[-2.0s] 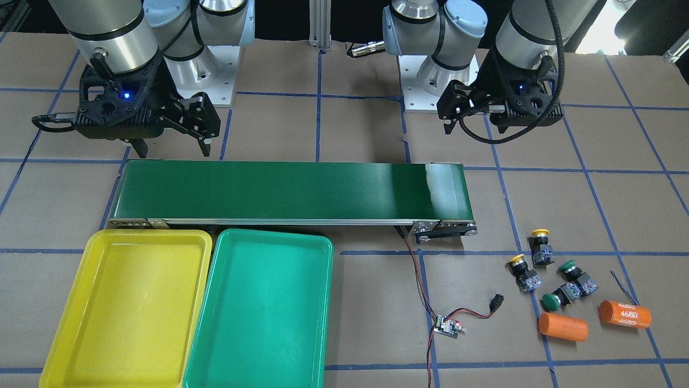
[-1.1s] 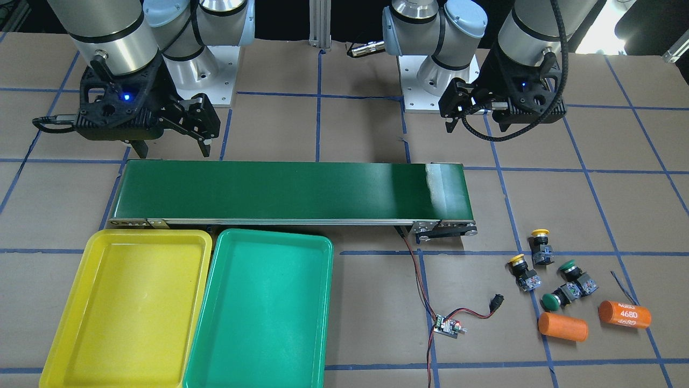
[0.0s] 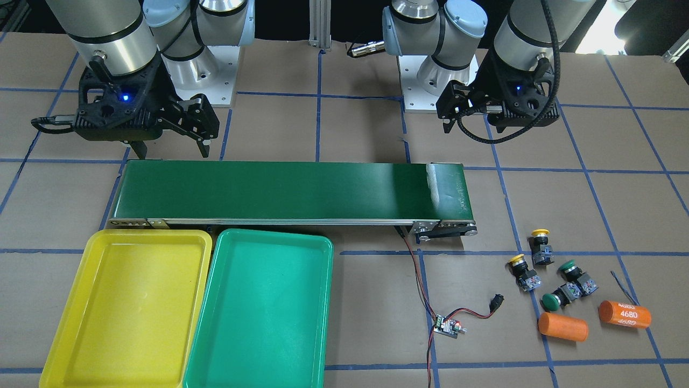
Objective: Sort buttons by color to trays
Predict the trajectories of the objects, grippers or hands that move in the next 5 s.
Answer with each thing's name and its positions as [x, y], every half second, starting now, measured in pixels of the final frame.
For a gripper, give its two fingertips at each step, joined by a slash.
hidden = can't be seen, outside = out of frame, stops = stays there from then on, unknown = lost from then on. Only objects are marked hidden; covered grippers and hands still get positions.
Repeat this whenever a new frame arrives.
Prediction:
robot's left gripper: [495, 130]/[447, 130] [495, 130]/[447, 130] [495, 130]/[447, 130] [497, 124]/[448, 124] [532, 136]/[487, 140] [592, 203]/[547, 205] [603, 275]/[557, 271] [603, 315]/[558, 306] [595, 333]/[551, 322] [592, 338]/[549, 327] [588, 338]/[546, 327]

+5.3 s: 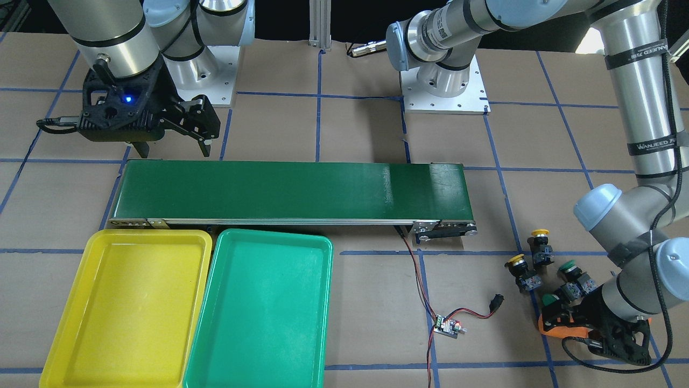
plain orange cylinder: [563, 327] [564, 327] [573, 325] [544, 291] [499, 244] [454, 196] [441, 188] [433, 188] [426, 188] [418, 188] [410, 188]
robot's left gripper: [587, 338]/[545, 327] [582, 338]/[541, 327] [586, 336]/[547, 326] [562, 303]/[521, 298] [495, 230]/[457, 228] [463, 194]/[429, 191] [458, 189]/[423, 186] [465, 185]/[427, 181] [535, 198]/[492, 196] [622, 257]/[575, 253] [657, 306]/[609, 297]
robot's right gripper: [206, 153]/[149, 153] [203, 151]/[146, 152] [202, 149]/[145, 150] [202, 149]/[145, 150] [201, 149]/[144, 150] [201, 150]/[144, 150] [201, 149]/[144, 150] [200, 148]/[143, 149] [200, 140]/[141, 140] [206, 133]/[148, 134] [227, 146]/[176, 150]

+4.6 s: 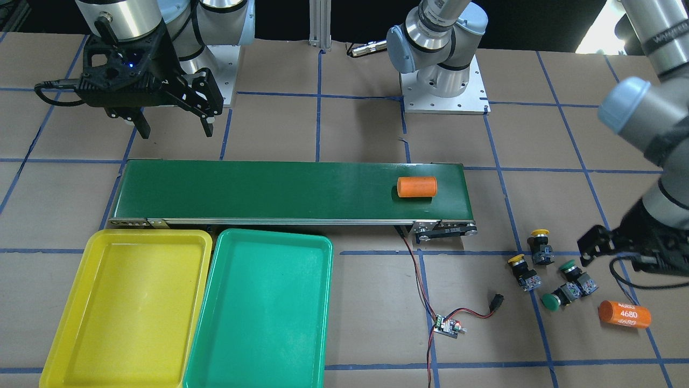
plain orange cylinder: [417, 188] [409, 188] [401, 188] [393, 188] [386, 188] [378, 188] [371, 188] [365, 188] [357, 188] [349, 188] [340, 188]
orange cylinder marked 4680: [624, 315] [624, 315] [624, 315] [624, 315] [624, 315] [624, 314] [624, 314] [613, 293] [574, 265] [514, 233] [453, 201]
robot's left gripper: [630, 266]/[582, 262] [660, 309]/[612, 300] [667, 320]/[623, 311] [660, 322]/[618, 313] [651, 322]/[610, 313] [647, 322]/[607, 313] [642, 322]/[603, 314] [639, 308]/[603, 301] [582, 256]/[545, 254] [485, 208]/[449, 208] [450, 193]/[418, 194]
robot's right gripper: [209, 135]/[151, 136] [230, 146]/[179, 151] [227, 144]/[184, 160] [201, 166]/[164, 189] [142, 176]/[108, 205] [131, 168]/[107, 200] [154, 156]/[141, 188] [171, 155]/[163, 186] [173, 156]/[166, 188] stops

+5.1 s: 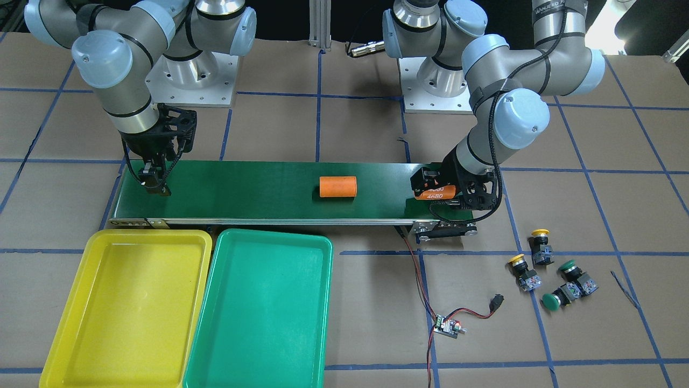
plain orange cylinder: [338, 188] [330, 188] [321, 188] [313, 187] [305, 186] [295, 186] [287, 186] [278, 186] [270, 186] [262, 186] [254, 186]
orange cylinder marked 4680: [436, 192] [428, 192] [420, 192] [412, 192] [404, 192] [395, 192] [387, 192] [378, 192] [370, 192] [362, 191] [354, 191]
yellow push button: [541, 247] [541, 247] [541, 247] [541, 247] [541, 247] [541, 247] [541, 247] [541, 247] [522, 234] [488, 213] [467, 199]
robot's left gripper: [449, 192]/[417, 192] [451, 188]/[416, 188] [518, 203]/[479, 204] [575, 228]/[536, 224] [569, 246]/[533, 237] [563, 249]/[528, 240] [558, 248]/[525, 239] [550, 250]/[526, 244] [551, 243]/[539, 240] [516, 218]/[503, 216] [448, 194]/[435, 192]
robot's right gripper: [174, 162]/[167, 193] [174, 162]/[167, 194] [174, 162]/[167, 193] [171, 165]/[163, 196] [171, 166]/[163, 198] [173, 167]/[166, 198] [176, 166]/[165, 197] [183, 164]/[172, 195] [201, 169]/[196, 200] [215, 173]/[212, 203] [220, 173]/[218, 203]

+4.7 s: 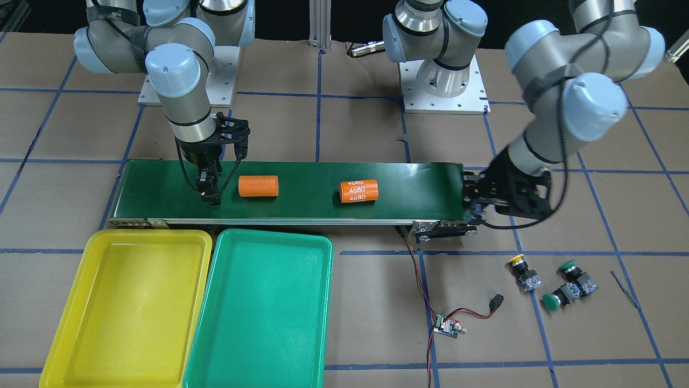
plain orange cylinder: [258, 186] [251, 186] [243, 186] [235, 187] [220, 193] [206, 199] [176, 193] [143, 185] [111, 177] [93, 189] [94, 191]
orange cylinder marked 4680: [358, 191] [351, 191] [343, 191] [335, 190] [326, 187] [317, 184] [309, 184] [301, 185] [293, 185] [284, 185] [276, 185]
yellow push button: [474, 204] [462, 195] [450, 187] [438, 180] [430, 180] [422, 180] [414, 180] [407, 179] [399, 179] [393, 179] [385, 179]
yellow push button: [524, 273] [524, 273] [524, 273] [524, 273] [524, 273] [524, 273] [524, 273] [524, 273] [524, 273] [533, 266] [506, 243]
robot's left gripper: [479, 207]/[466, 205] [441, 187]/[428, 185] [451, 182]/[438, 180] [455, 180]/[431, 177] [504, 195]/[463, 194] [565, 246]/[525, 251] [567, 273]/[532, 281] [551, 274]/[521, 282] [539, 274]/[514, 281] [539, 274]/[525, 277] [510, 237]/[493, 238]
robot's right gripper: [219, 173]/[216, 203] [220, 173]/[218, 203] [222, 173]/[219, 202] [228, 171]/[225, 200] [217, 181]/[216, 197] [197, 194]/[194, 211] [189, 189]/[186, 207] [170, 173]/[166, 190] [105, 172]/[98, 190] [79, 176]/[71, 194] [82, 170]/[67, 202]

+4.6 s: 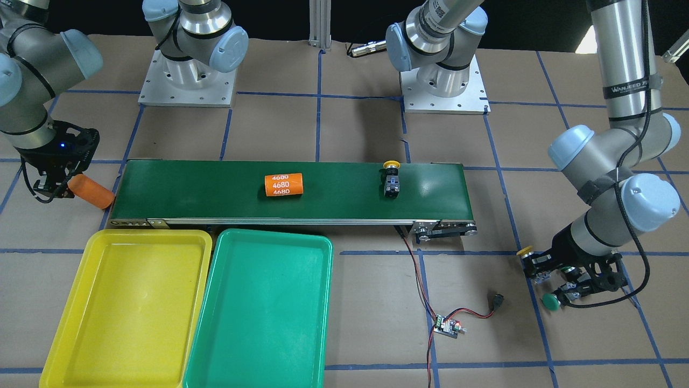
orange cylinder marked 4680: [283, 185] [275, 185] [267, 185] [259, 184] [252, 184] [244, 184] [223, 188] [199, 193] [175, 197] [107, 187] [98, 181]
yellow push button: [392, 179] [384, 179] [376, 179] [368, 179] [361, 179] [354, 179] [347, 179] [340, 179] [333, 179] [325, 179] [317, 179]
yellow push button: [534, 265] [501, 239] [468, 212] [439, 190] [431, 189] [423, 188] [416, 188] [409, 188] [402, 188] [395, 188] [387, 188]
green push button: [578, 277] [578, 277] [578, 277] [578, 277] [578, 277] [578, 277] [578, 277] [579, 277] [579, 277] [588, 277] [546, 252]
robot's left gripper: [539, 270]/[525, 274] [500, 231]/[483, 231] [457, 200]/[441, 197] [458, 195]/[431, 187] [510, 208]/[471, 201] [586, 237]/[548, 239] [604, 257]/[571, 263] [590, 260]/[561, 268] [581, 267]/[560, 274] [581, 270]/[570, 273] [555, 244]/[543, 245]
robot's right gripper: [79, 177]/[71, 195] [82, 169]/[67, 202] [102, 172]/[91, 204] [141, 176]/[136, 207] [187, 172]/[184, 202] [219, 167]/[216, 197] [229, 170]/[227, 197] [217, 180]/[216, 196] [165, 190]/[162, 207] [91, 181]/[83, 199] [90, 170]/[84, 187]

